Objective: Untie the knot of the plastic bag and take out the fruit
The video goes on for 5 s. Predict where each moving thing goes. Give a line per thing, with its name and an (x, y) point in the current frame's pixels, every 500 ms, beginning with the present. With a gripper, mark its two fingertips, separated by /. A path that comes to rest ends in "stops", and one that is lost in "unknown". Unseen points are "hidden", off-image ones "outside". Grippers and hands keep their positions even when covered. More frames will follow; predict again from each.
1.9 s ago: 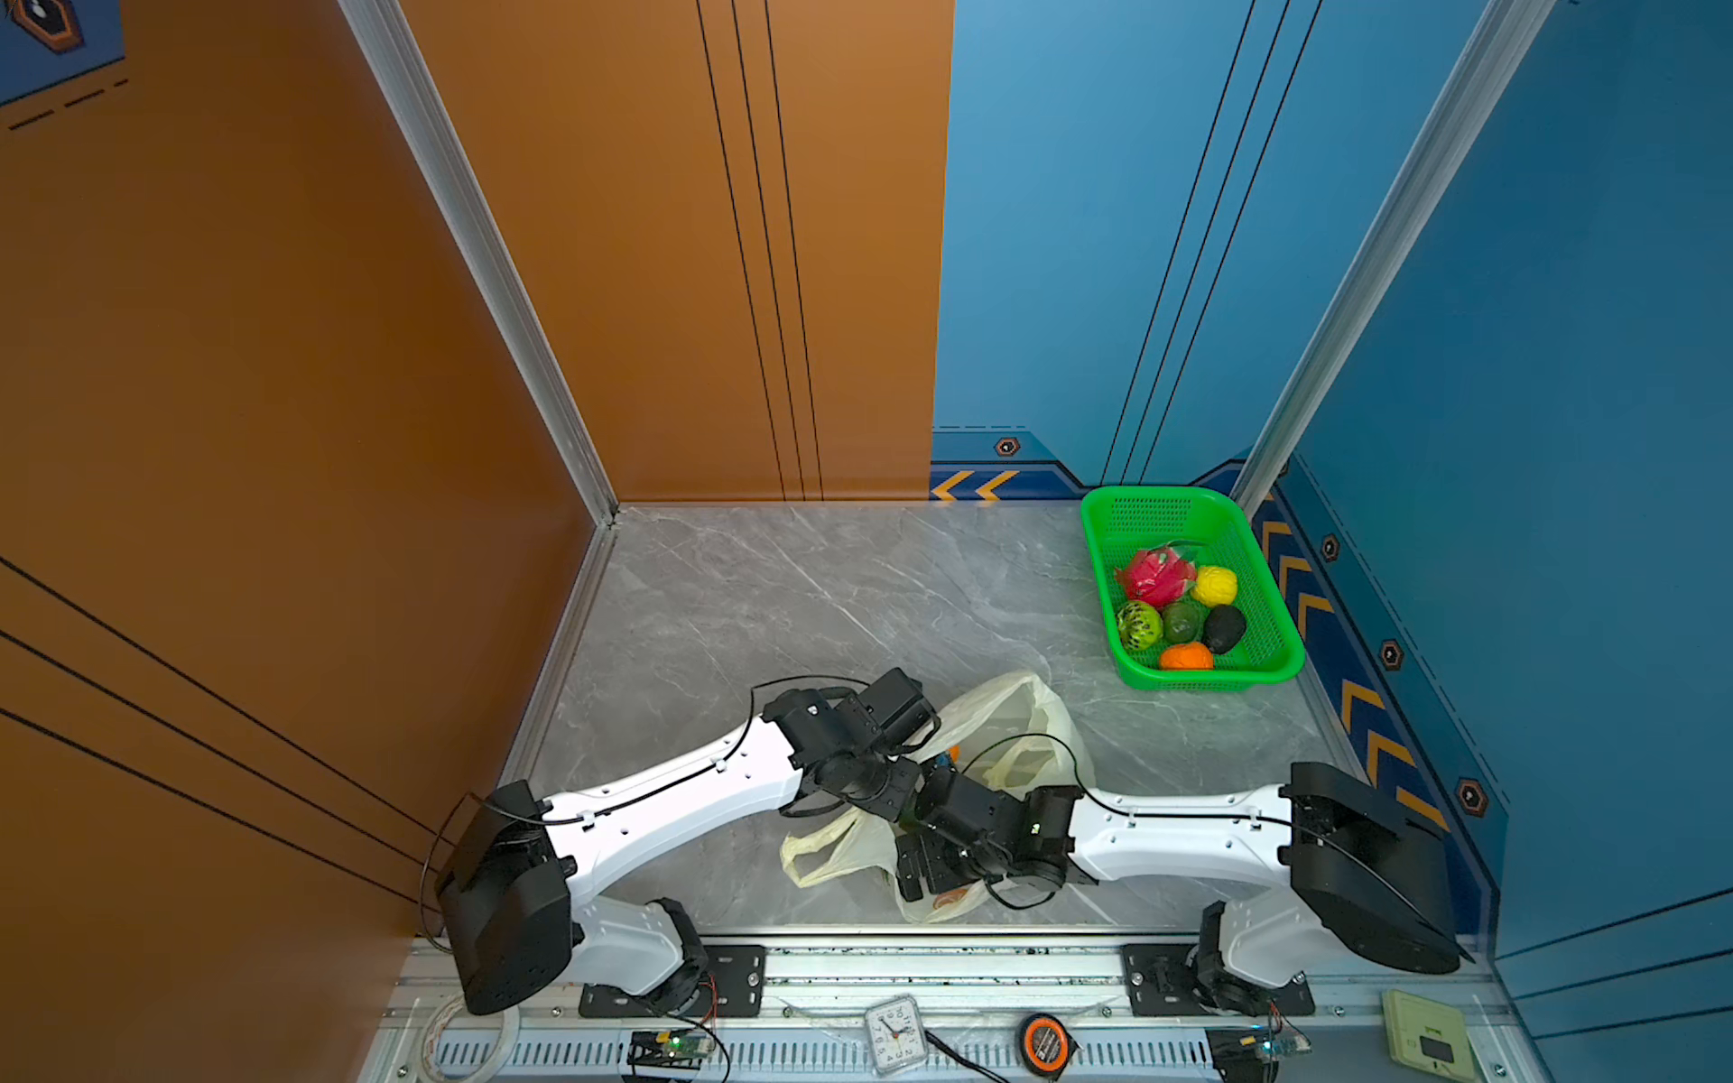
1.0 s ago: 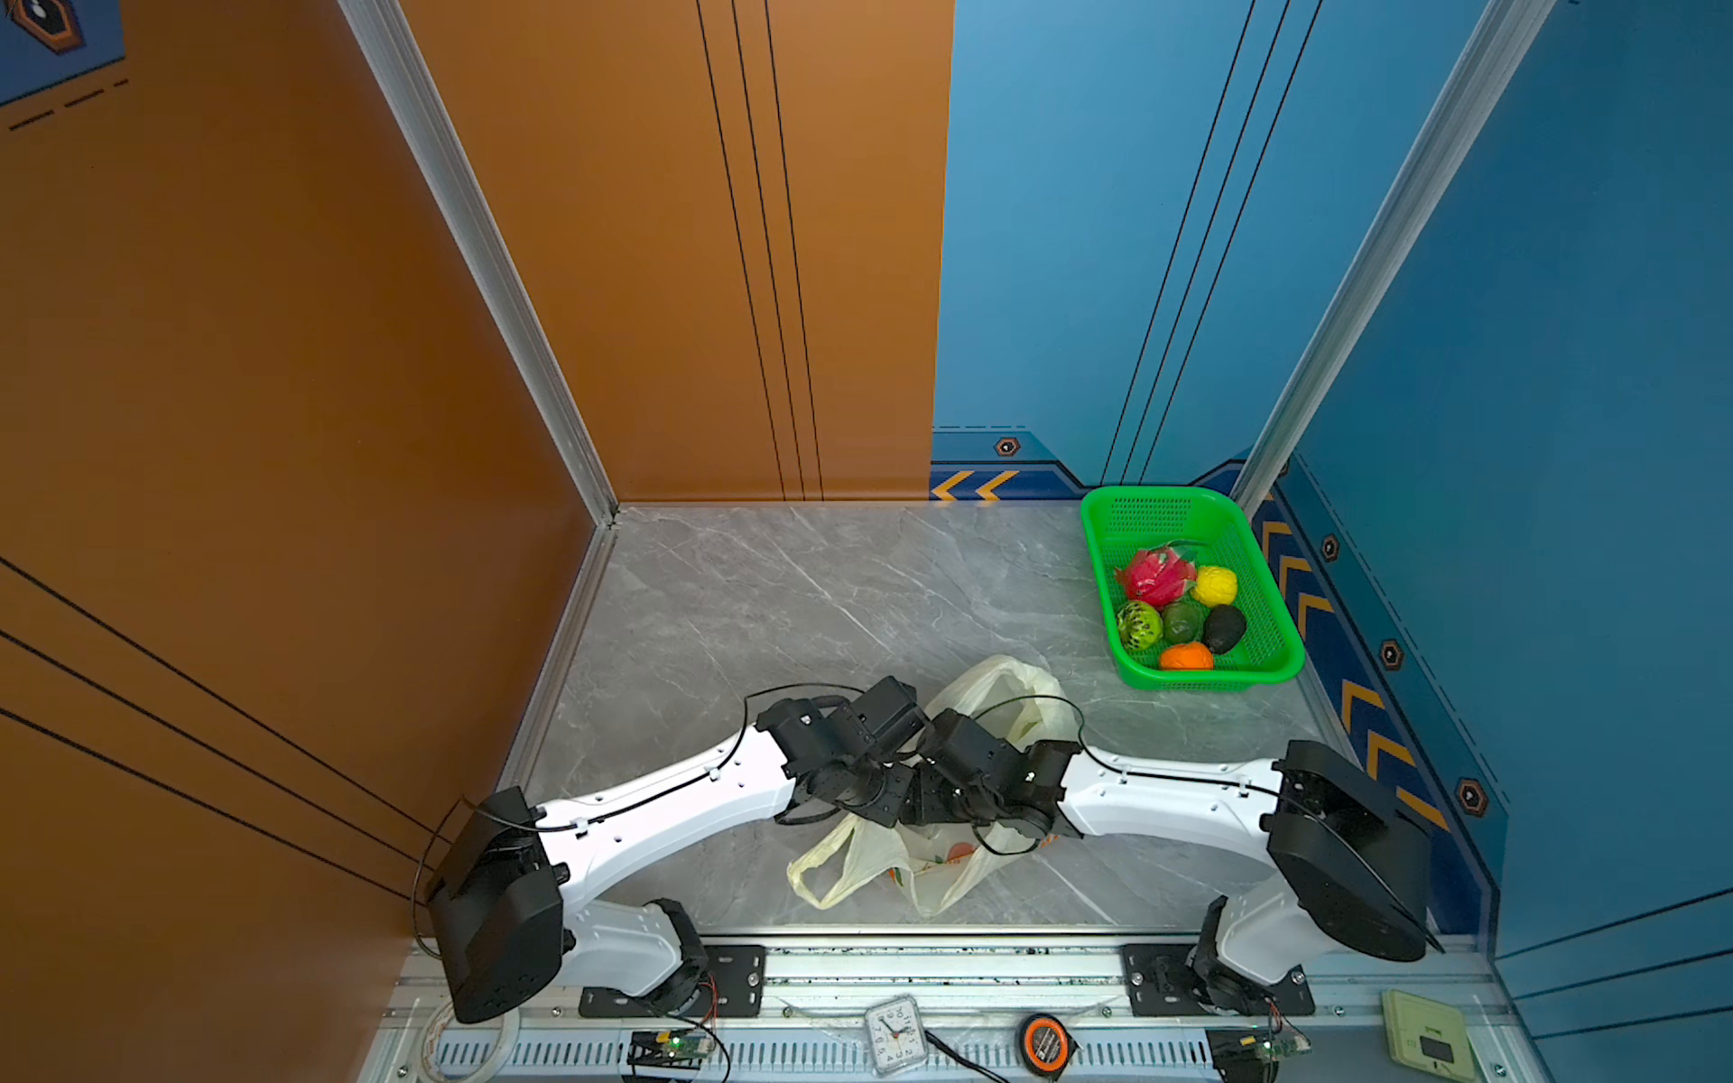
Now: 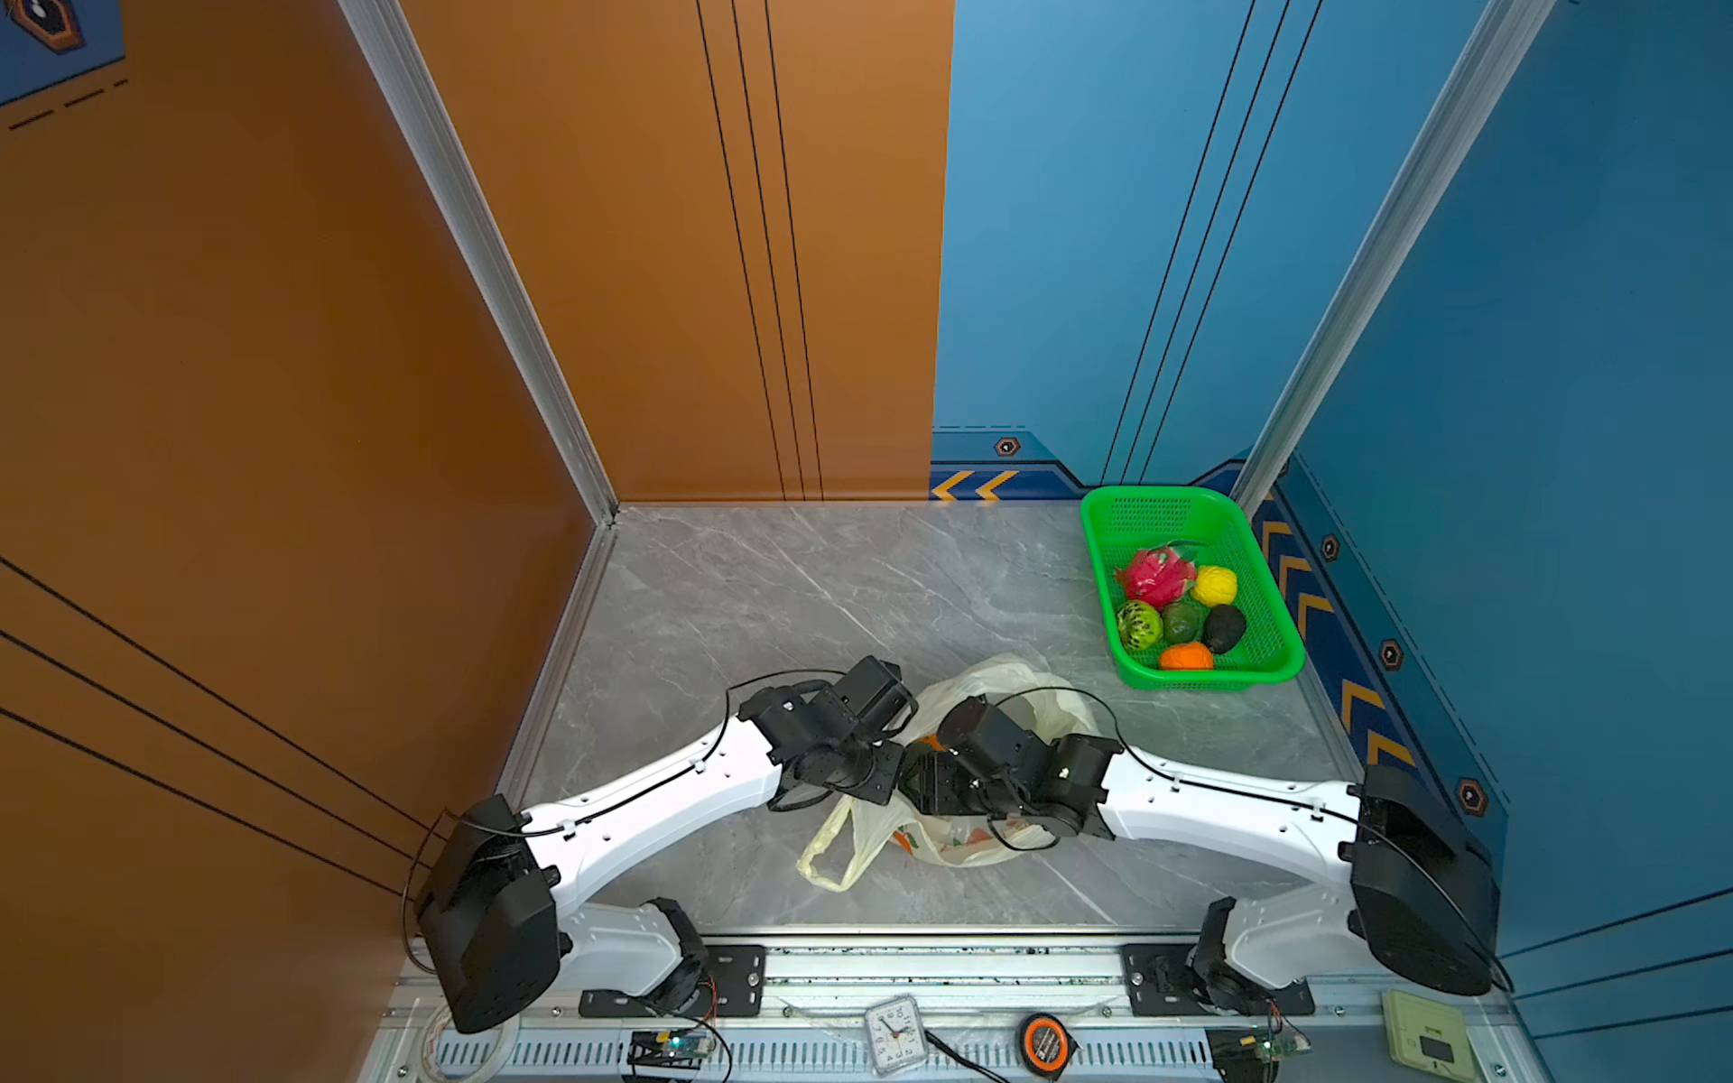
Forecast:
pale yellow plastic bag: (975, 766) (978, 769) (978, 767) (980, 764) (978, 764) (980, 759) (984, 753) (988, 747) (996, 731) stops
dark green avocado: (918, 774) (937, 774) (953, 779) (958, 780) (961, 778) (962, 774) (964, 768) (975, 739) (1113, 598) (1186, 612) (1183, 617)
small round orange: (931, 747) (945, 747) hidden hidden hidden hidden (950, 717) stops
robot's left gripper: (880, 773)/(880, 773) (893, 773)/(893, 773) (903, 791)/(903, 791) (905, 790)/(906, 790) (902, 794)/(902, 794) (901, 781)/(901, 781) (908, 750)/(908, 750) stops
robot's right gripper: (905, 785)/(942, 786) (931, 783)/(969, 785) (937, 782)/(975, 785) (936, 778)/(984, 786) (942, 776)/(978, 782) (947, 769)/(984, 772) (950, 773)/(986, 775) (961, 755)/(997, 756) (1091, 602)/(1121, 621) (1176, 577)/(1206, 600) (1186, 575)/(1232, 606)

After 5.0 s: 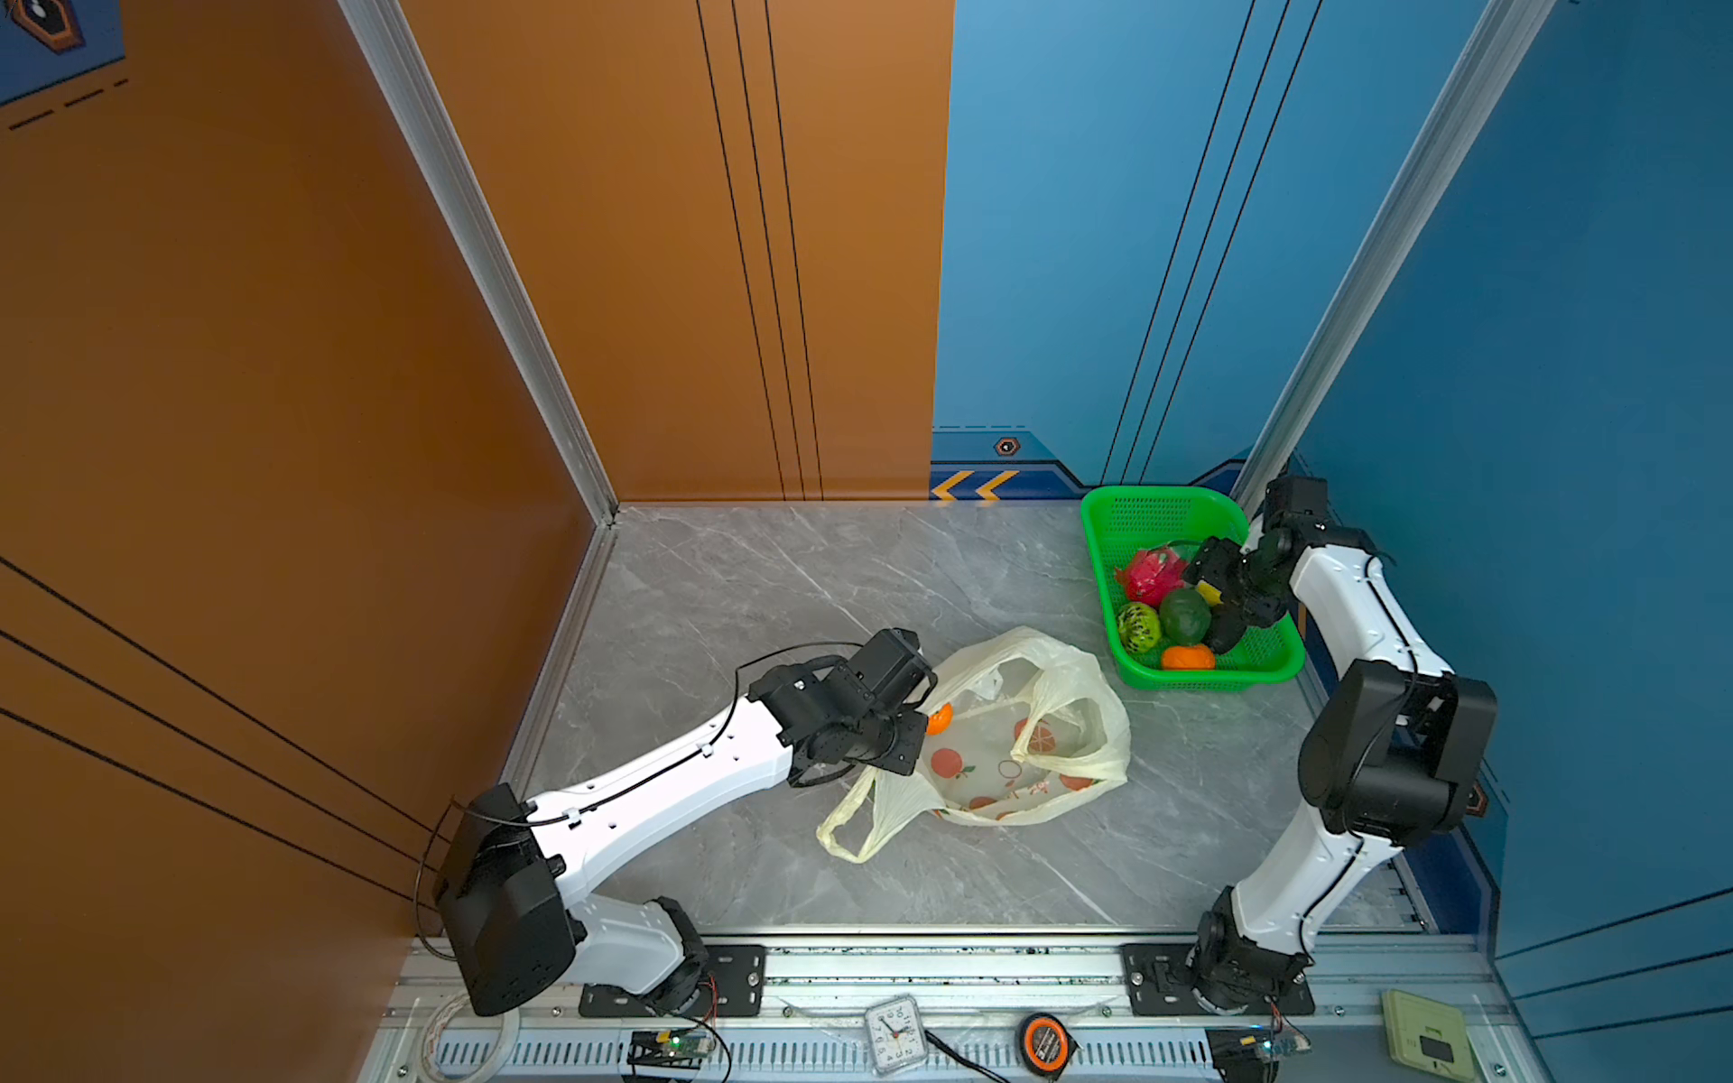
robot's left gripper: (906, 741)/(906, 741) (907, 739)/(907, 739) (910, 733)/(910, 733) (911, 737)/(911, 737) (913, 739)/(913, 740) (923, 751)/(923, 751) (925, 768)/(925, 768) (927, 775)/(928, 775) (923, 769)/(923, 769) (921, 774)/(921, 774) (919, 783)/(919, 783)
robot's right gripper: (1186, 575)/(1232, 606) (1170, 573)/(1220, 603) (1053, 667)/(1104, 682) (970, 756)/(1024, 751) (953, 794)/(1005, 782) (939, 774)/(992, 778) (939, 743)/(990, 764) (925, 734)/(975, 760) (924, 728)/(970, 751) (945, 738)/(970, 749) (958, 714)/(982, 726)

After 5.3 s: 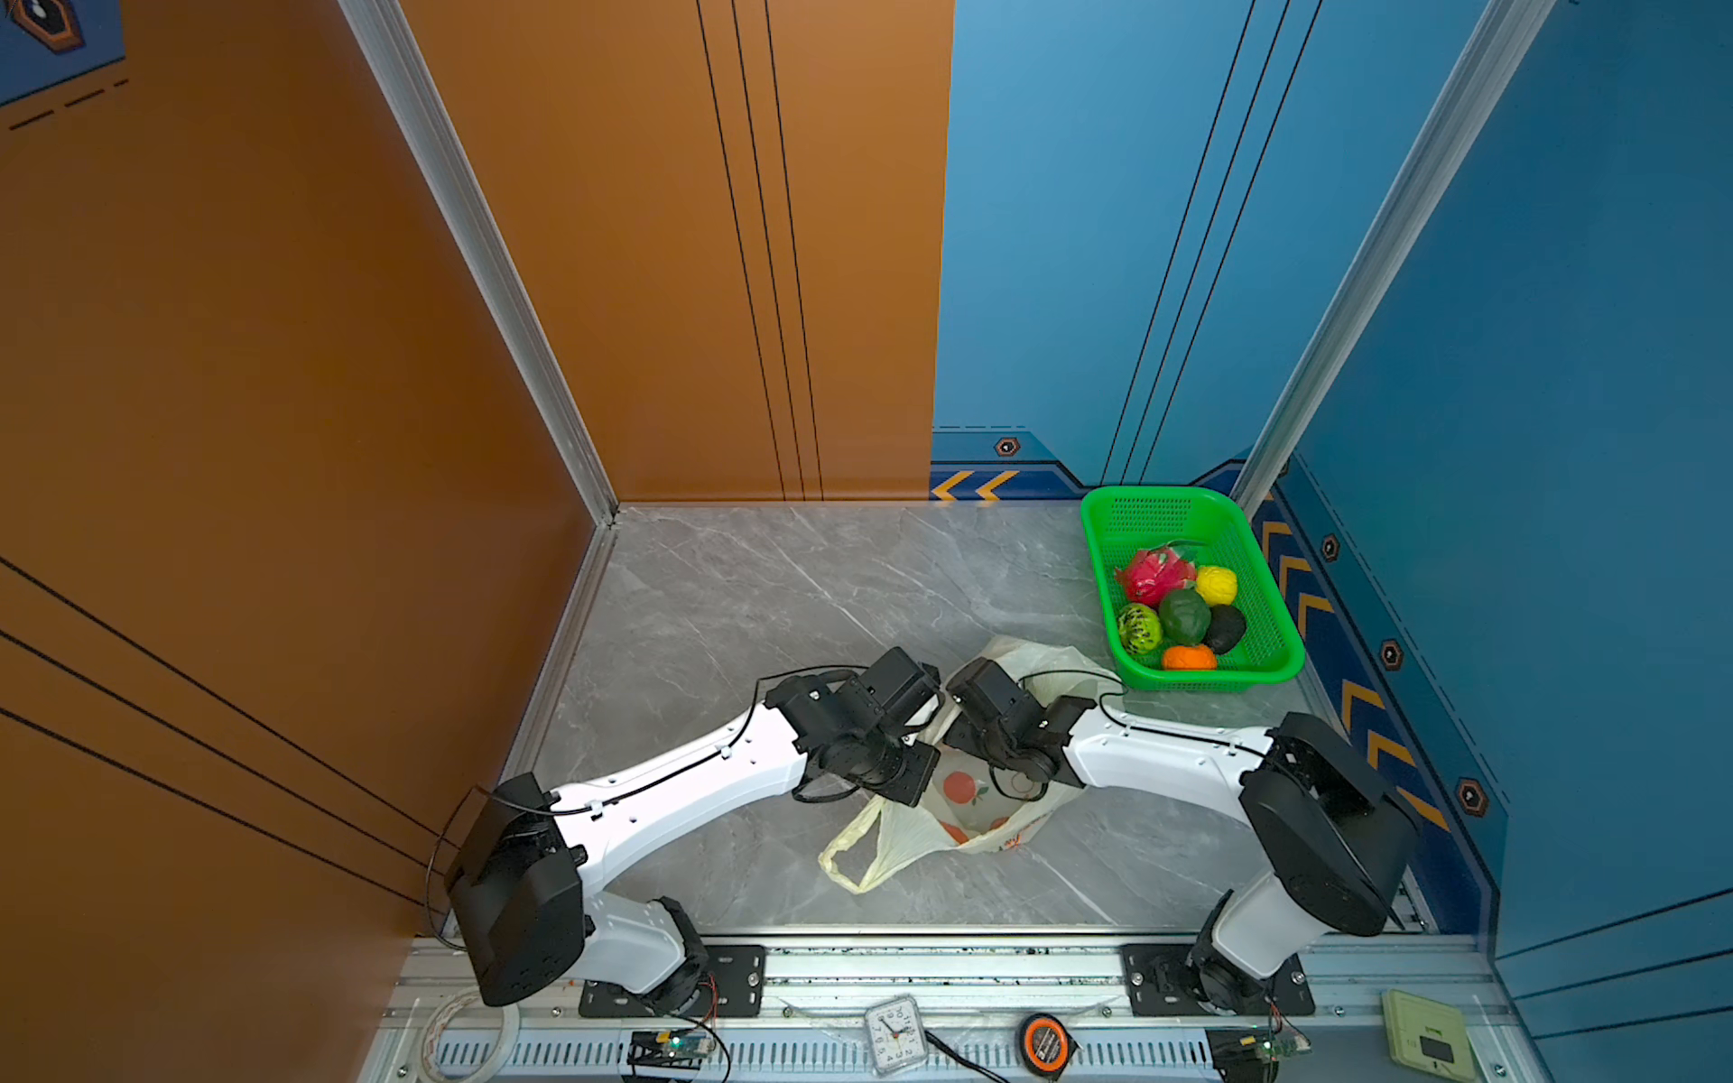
pale yellow plastic bag: (986, 753) (976, 747) (972, 743) (975, 730) (973, 726) (974, 723) (975, 723) (976, 720) (978, 716) (979, 680) (977, 623)
small round orange: hidden hidden hidden hidden (948, 728) (1021, 642) (1111, 564) stops
robot's left gripper: (920, 783)/(920, 783) (917, 784)/(917, 784) (913, 786)/(913, 786) (905, 762)/(905, 762) (896, 755)/(896, 755) (895, 754)/(895, 754) (894, 752)/(894, 752) (899, 746)/(899, 746) (898, 743)/(898, 743) (894, 695)/(894, 695) (898, 639)/(898, 639)
robot's right gripper: (949, 720)/(983, 734) (923, 704)/(967, 719) (926, 713)/(959, 724) (914, 724)/(949, 733) (935, 730)/(972, 738) (993, 628)/(1027, 645) (1118, 541)/(1144, 566) (1122, 504)/(1145, 527) (1117, 504)/(1153, 535) (1122, 527)/(1164, 561) (1104, 633)/(1153, 666)

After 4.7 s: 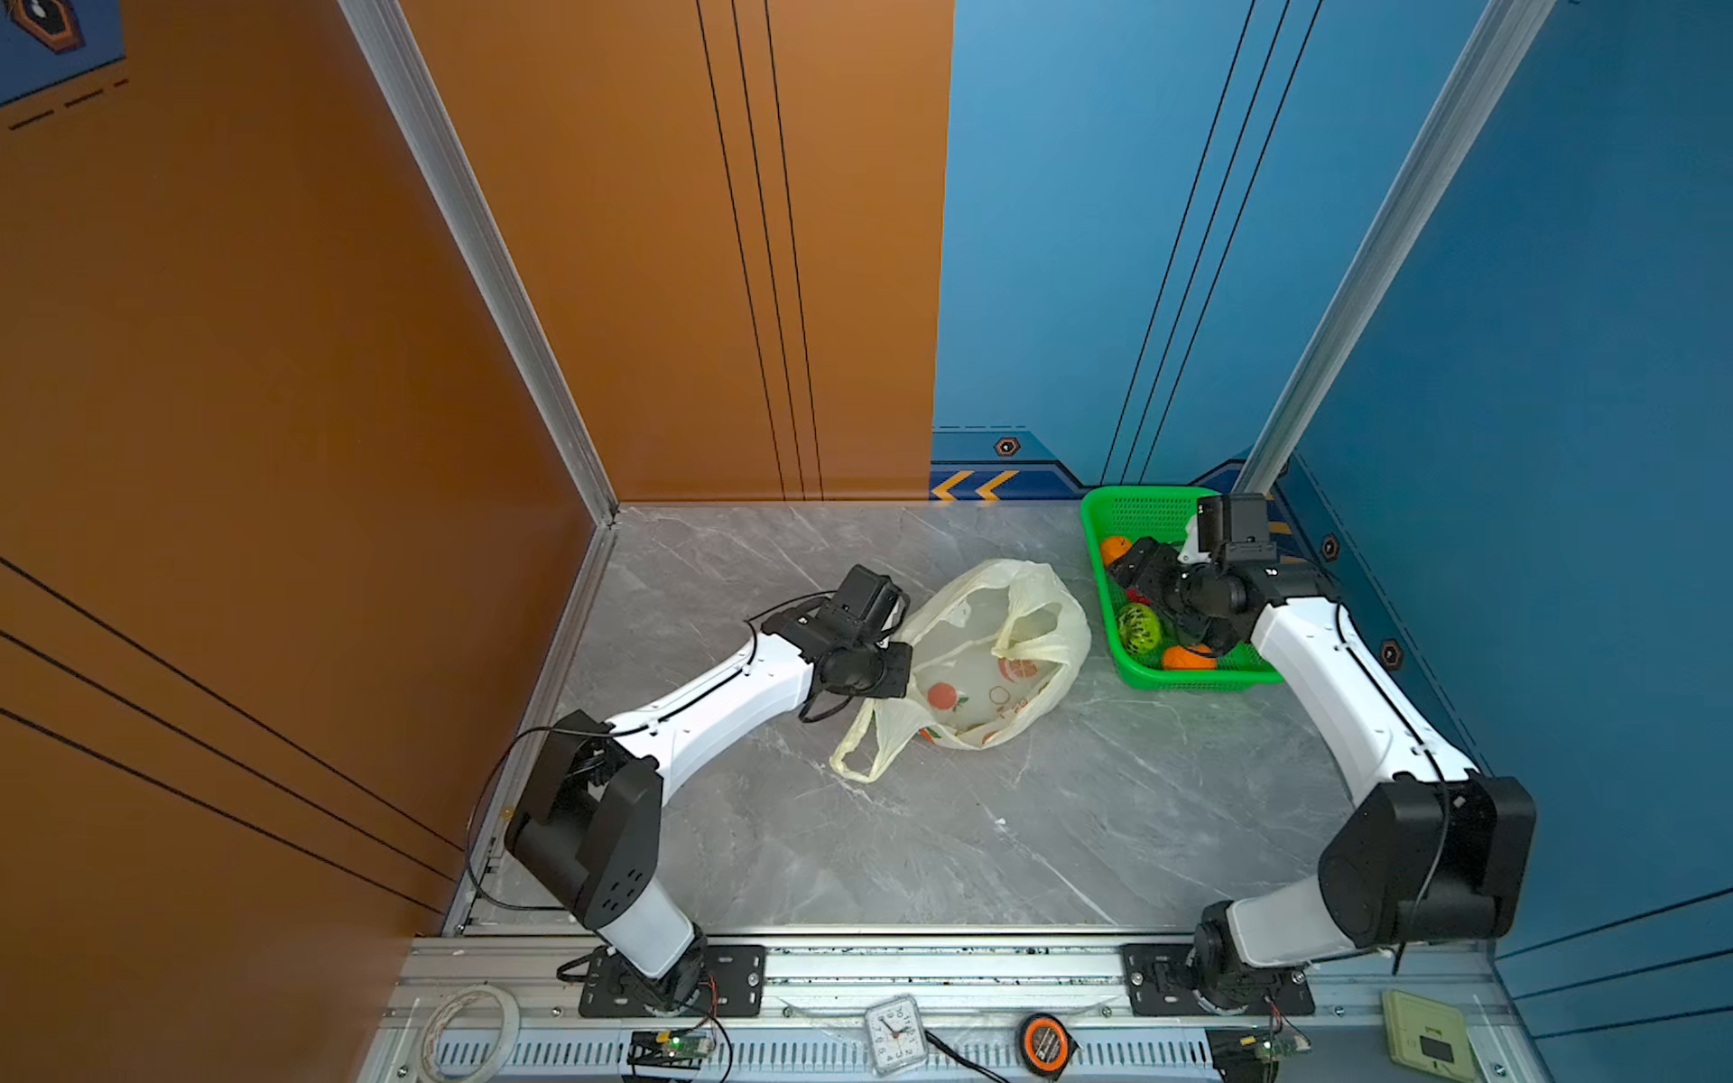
pale yellow plastic bag: (980, 661) (975, 604) (975, 598) (976, 634) (973, 662) (960, 674) (951, 676) (954, 671) (956, 656) (957, 637) (963, 625)
robot's left gripper: (896, 677)/(896, 677) (898, 626)/(898, 626) (871, 624)/(917, 625) (864, 637)/(922, 642) (874, 670)/(928, 679) (877, 673)/(932, 684) (871, 681)/(925, 691) (866, 681)/(918, 690) (870, 694)/(923, 706) (865, 681)/(923, 701) (798, 667)/(862, 683)
robot's right gripper: (1112, 568)/(1156, 603) (1098, 662)/(1148, 696) (1097, 673)/(1151, 708) (1084, 673)/(1142, 706) (960, 649)/(1009, 669) (924, 596)/(950, 616) (920, 587)/(936, 602) (914, 605)/(945, 629) (910, 629)/(912, 630) (923, 581)/(927, 583) (944, 590)/(1002, 609)

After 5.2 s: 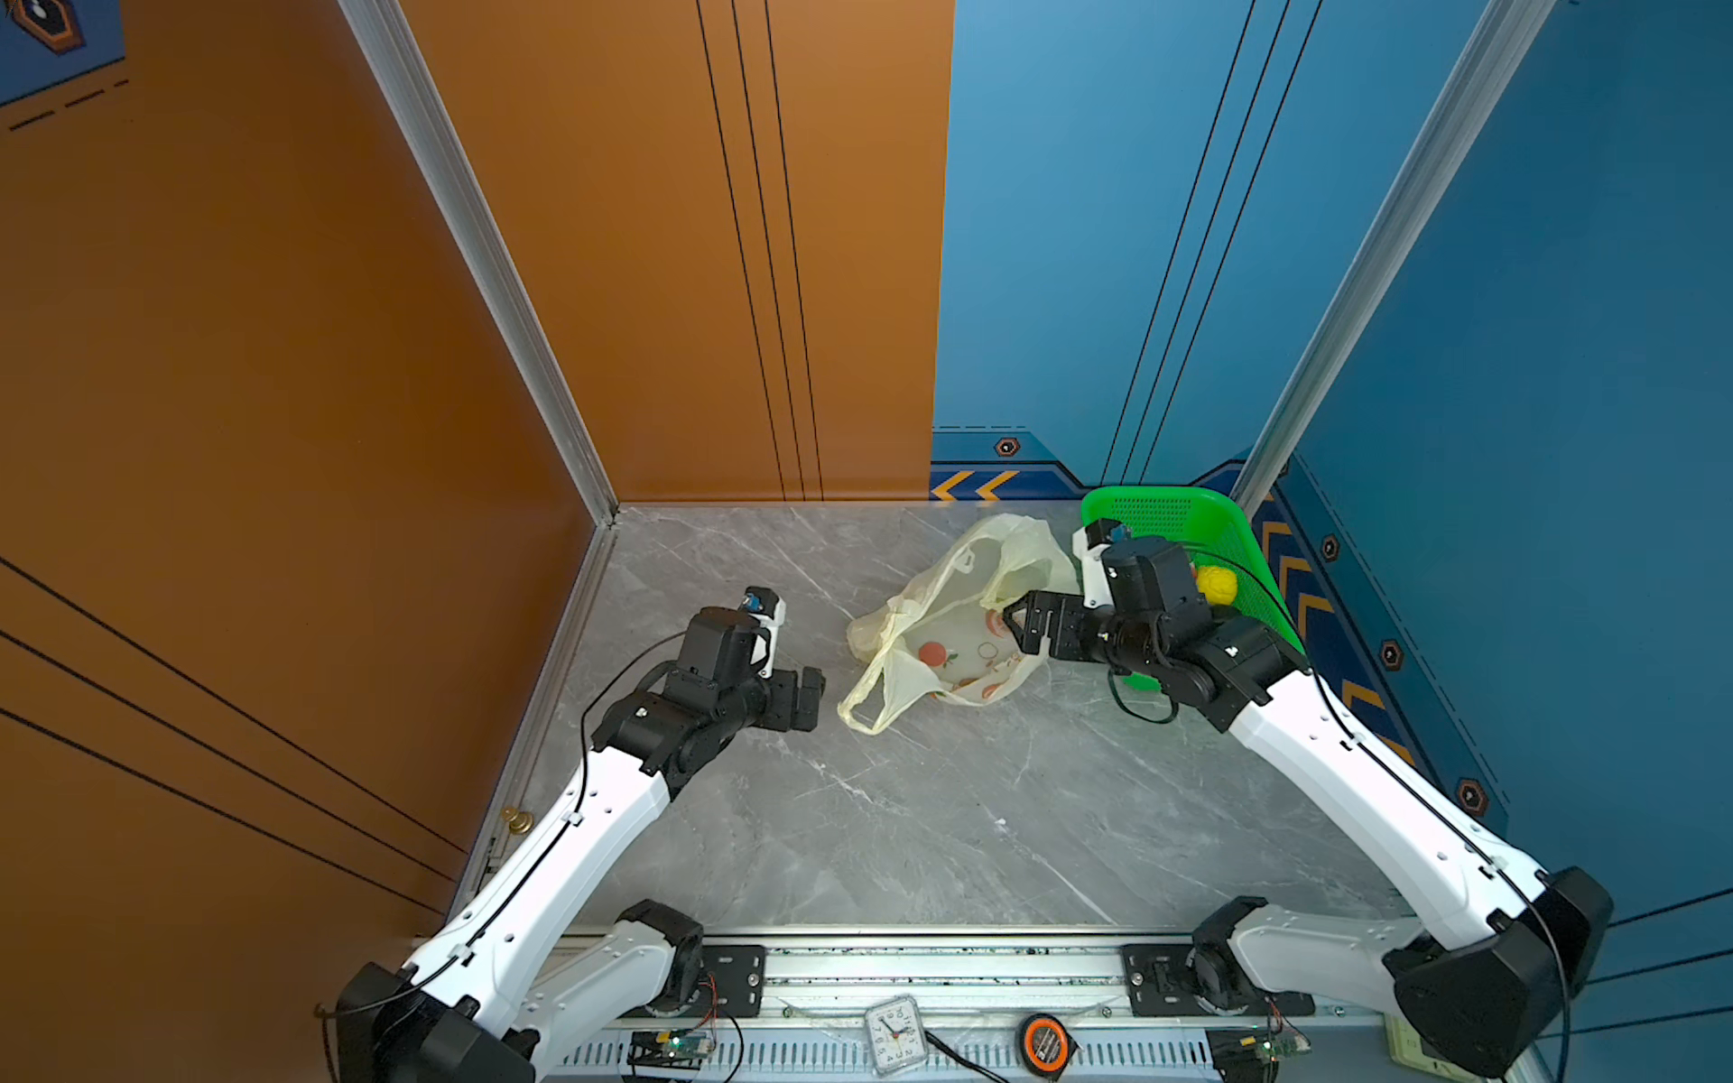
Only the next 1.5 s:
robot's left gripper: (755, 673)/(822, 683) (693, 667)/(760, 668) (683, 665)/(748, 663) (685, 653)/(748, 651)
robot's right gripper: (1007, 614)/(1073, 622) (1123, 645)/(1192, 654) (1127, 636)/(1193, 643) (1125, 627)/(1191, 631)

